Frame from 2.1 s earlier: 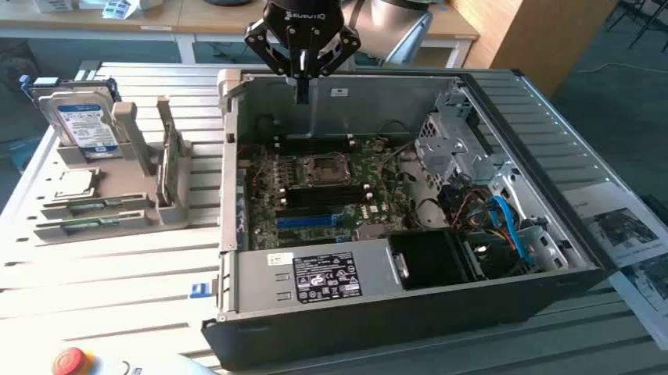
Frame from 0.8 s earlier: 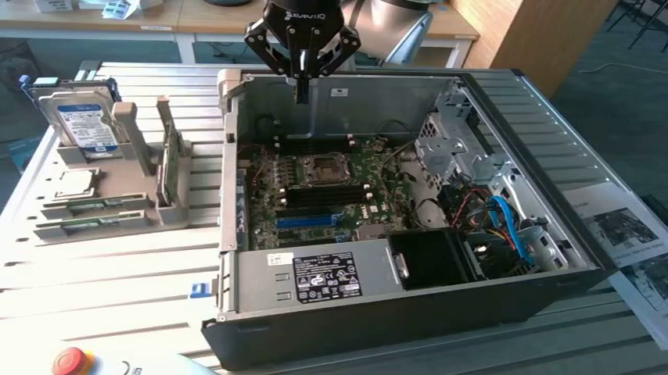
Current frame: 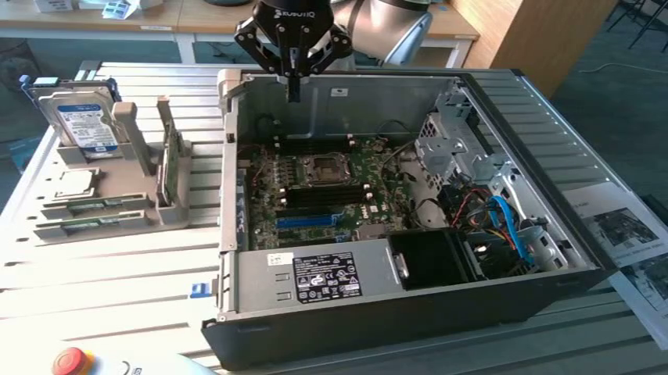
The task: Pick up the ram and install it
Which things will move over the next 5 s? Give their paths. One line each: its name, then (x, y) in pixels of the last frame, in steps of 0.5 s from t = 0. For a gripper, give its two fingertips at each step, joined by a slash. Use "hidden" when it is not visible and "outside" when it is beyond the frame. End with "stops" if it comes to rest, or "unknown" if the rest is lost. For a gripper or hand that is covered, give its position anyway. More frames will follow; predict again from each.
gripper: (290, 98)/(290, 98) (281, 97)/(280, 97) (270, 96)/(270, 96) (260, 95)/(259, 95) (249, 94)/(249, 94) (239, 93)/(239, 93) (229, 92)/(229, 92) (220, 91)/(219, 91) (210, 90)/(210, 90) (200, 89)/(199, 89) (188, 88)/(187, 88)

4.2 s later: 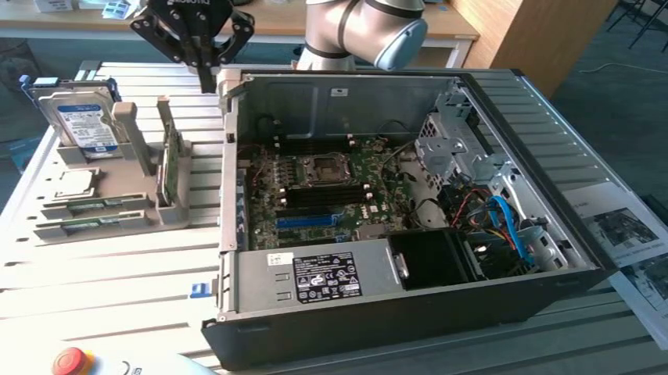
gripper: (206, 90)/(206, 90) (195, 89)/(195, 89) (183, 88)/(182, 88) (170, 87)/(170, 87) (157, 86)/(157, 86) (144, 85)/(143, 85) (127, 84)/(126, 84) (110, 83)/(109, 83) (96, 82)/(95, 82) (82, 82)/(82, 82) (79, 82)/(78, 82)

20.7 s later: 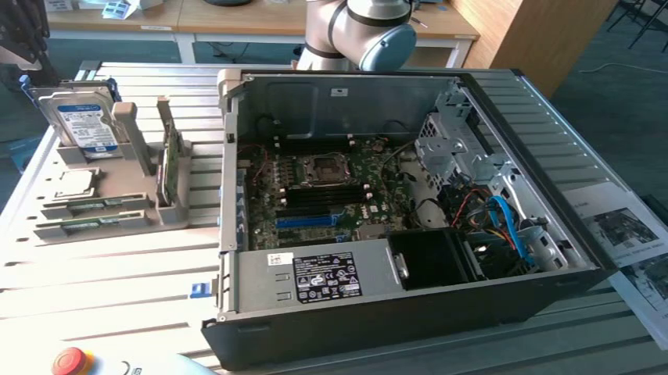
gripper: (50, 85)/(49, 86) (49, 86)/(49, 86) (49, 86)/(49, 86) (49, 86)/(49, 86) (50, 86)/(49, 87) (52, 90)/(52, 90) (55, 96)/(55, 96) (59, 102)/(59, 102) (62, 108)/(62, 108) stops

